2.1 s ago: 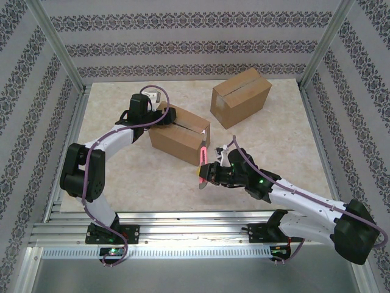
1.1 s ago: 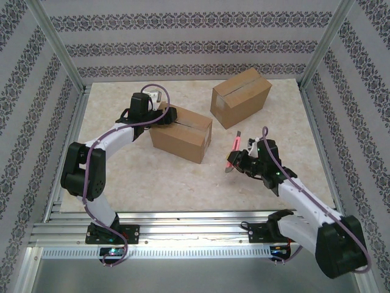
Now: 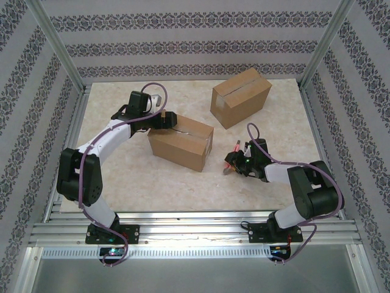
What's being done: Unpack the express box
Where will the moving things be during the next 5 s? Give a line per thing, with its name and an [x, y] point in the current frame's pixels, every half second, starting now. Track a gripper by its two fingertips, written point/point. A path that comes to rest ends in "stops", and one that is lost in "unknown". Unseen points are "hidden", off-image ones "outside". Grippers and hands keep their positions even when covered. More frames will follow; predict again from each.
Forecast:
brown cardboard box: [181, 140] [181, 140] [181, 140] [180, 142] [180, 145] [179, 148] stops
robot's left gripper: [157, 122]/[175, 121] [154, 114]/[173, 114] [159, 93]/[178, 94] [153, 104]/[172, 106] [136, 129]/[156, 131] [134, 141]/[154, 140] [122, 137]/[144, 133] [141, 130]/[160, 124] [152, 134]/[169, 128] [154, 138]/[171, 131] [156, 141]/[172, 134]
robot's right gripper: [225, 159]/[229, 163] [222, 152]/[232, 163] [208, 170]/[223, 177] [198, 160]/[215, 166] [200, 138]/[217, 145] [197, 128]/[213, 136] [199, 126]/[215, 133] [201, 126]/[218, 134] [201, 128]/[217, 134] [200, 129]/[217, 135] [196, 133]/[213, 138]

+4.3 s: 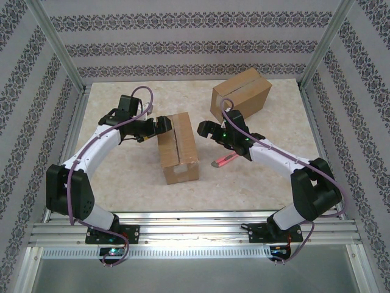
robot's left gripper: [154, 135]/[170, 128] [156, 140]/[171, 134] [156, 142]/[172, 136] [158, 142]/[173, 136] [159, 142]/[173, 136] [159, 142]/[173, 136] [159, 143]/[173, 137] [159, 143]/[173, 137] [159, 144]/[173, 138] [160, 146]/[174, 140] [160, 147]/[174, 141]
robot's right gripper: [201, 128]/[217, 135] [200, 129]/[216, 136] [194, 134]/[213, 138] [188, 133]/[209, 133] [178, 140]/[199, 139] [177, 141]/[198, 140] [174, 139]/[195, 139] [175, 144]/[196, 144] [178, 144]/[199, 143] [181, 143]/[203, 137] [187, 137]/[209, 129]

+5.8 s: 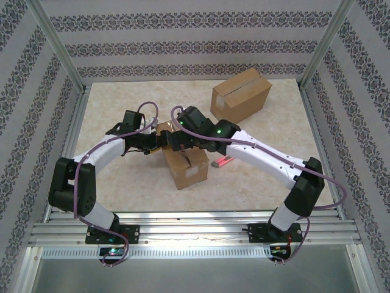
brown cardboard box: [182, 154] [182, 154] [182, 154] [183, 154] [184, 154] [185, 153] [184, 134] stops
striped plush toy: hidden hidden hidden hidden hidden [183, 147] hidden hidden hidden hidden [183, 133]
robot's left gripper: [160, 148]/[174, 142] [160, 148]/[174, 142] [160, 148]/[174, 142] [160, 148]/[174, 142] [158, 148]/[173, 143] [158, 147]/[173, 142] [158, 129]/[174, 124] [158, 127]/[173, 123] [155, 129]/[171, 125] [153, 130]/[170, 126] [151, 133]/[168, 128]
robot's right gripper: [175, 139]/[197, 132] [179, 145]/[201, 137] [185, 148]/[206, 140] [187, 142]/[207, 132] [197, 131]/[204, 127] [197, 128]/[210, 120] [191, 130]/[206, 121] [189, 125]/[204, 116] [191, 116]/[207, 106] [195, 115]/[201, 111] [198, 115]/[198, 115]

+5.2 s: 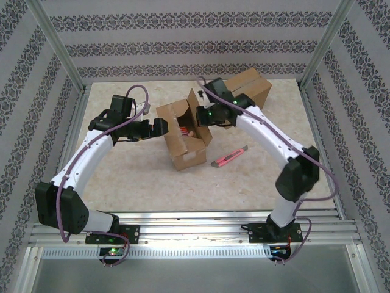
brown cardboard box: [184, 135] [177, 136] [175, 134] [175, 136] [174, 138] [174, 138] [174, 139] [174, 139] [174, 138] stops
striped plush toy: [183, 133] [177, 134] [175, 132] [175, 134] [175, 136] [174, 136] [173, 136] [172, 137] [173, 134] stops
robot's left gripper: [150, 134]/[167, 130] [147, 124]/[168, 125] [153, 126]/[175, 134] [147, 121]/[166, 130] [153, 121]/[161, 125] [149, 119]/[155, 121] [151, 120]/[151, 120] [146, 120]/[154, 122] [150, 114]/[161, 117] [155, 109]/[169, 115] [160, 108]/[162, 109]
robot's right gripper: [199, 120]/[199, 120] [196, 127]/[196, 127] [193, 127]/[193, 127] [194, 130]/[194, 130] [195, 131]/[195, 131] [195, 132]/[195, 132] [194, 132]/[194, 132] stops

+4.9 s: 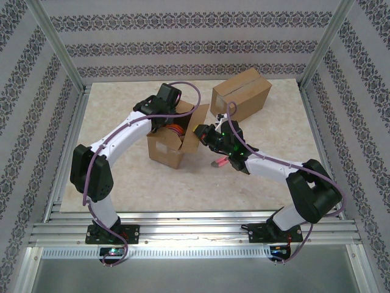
brown cardboard box: [174, 136] [175, 135] [179, 136] [180, 139] [182, 142] [181, 143] [180, 144] [179, 145] [178, 146] [176, 147] [174, 147]
striped plush toy: [174, 132] [175, 131] [179, 132] [181, 136] [182, 139] [183, 140] [183, 142] [182, 143] [180, 144] [179, 145] [177, 145]
robot's left gripper: [160, 108]/[164, 110] [160, 112]/[160, 113] [164, 114]/[164, 114] [170, 117]/[170, 117] [170, 117]/[170, 117] [171, 119]/[171, 119] [171, 120]/[171, 120] [171, 121]/[173, 122] [174, 113]/[183, 122] [177, 113]/[184, 121] [179, 113]/[179, 114]
robot's right gripper: [193, 130]/[193, 130] [185, 129]/[192, 138] [204, 114]/[217, 122] [213, 91]/[223, 98] [196, 107]/[205, 110] [194, 112]/[202, 114] [194, 118]/[202, 120] [195, 119]/[200, 120] [192, 120]/[197, 121] stops

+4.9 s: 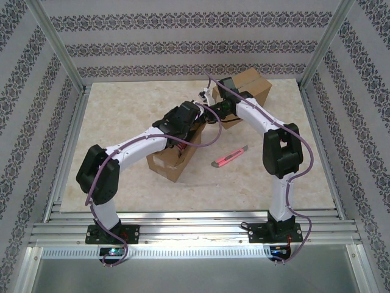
brown cardboard box: [175, 148] [172, 146] [169, 148] [169, 148] [167, 154] [167, 157] [177, 154] [185, 150] [188, 150] stops
striped plush toy: [177, 145] [175, 144] [171, 145] [169, 145] [165, 151] [163, 154] [172, 154] [180, 150] [183, 150] [184, 150] [186, 149]
robot's left gripper: [179, 114]/[179, 114] [176, 110]/[177, 110] [169, 107]/[169, 107] [160, 109]/[160, 109] [150, 115]/[150, 115] [147, 120]/[147, 120] [134, 118]/[147, 115] [148, 91]/[164, 97] [172, 122]/[187, 141] [165, 117]/[176, 130] [171, 122]/[171, 122]
robot's right gripper: [191, 121]/[196, 122] [191, 122]/[195, 123] [188, 124]/[199, 125] [191, 105]/[207, 106] [187, 127]/[207, 127] [185, 135]/[194, 136] [189, 132]/[189, 132] [196, 122]/[196, 122] stops

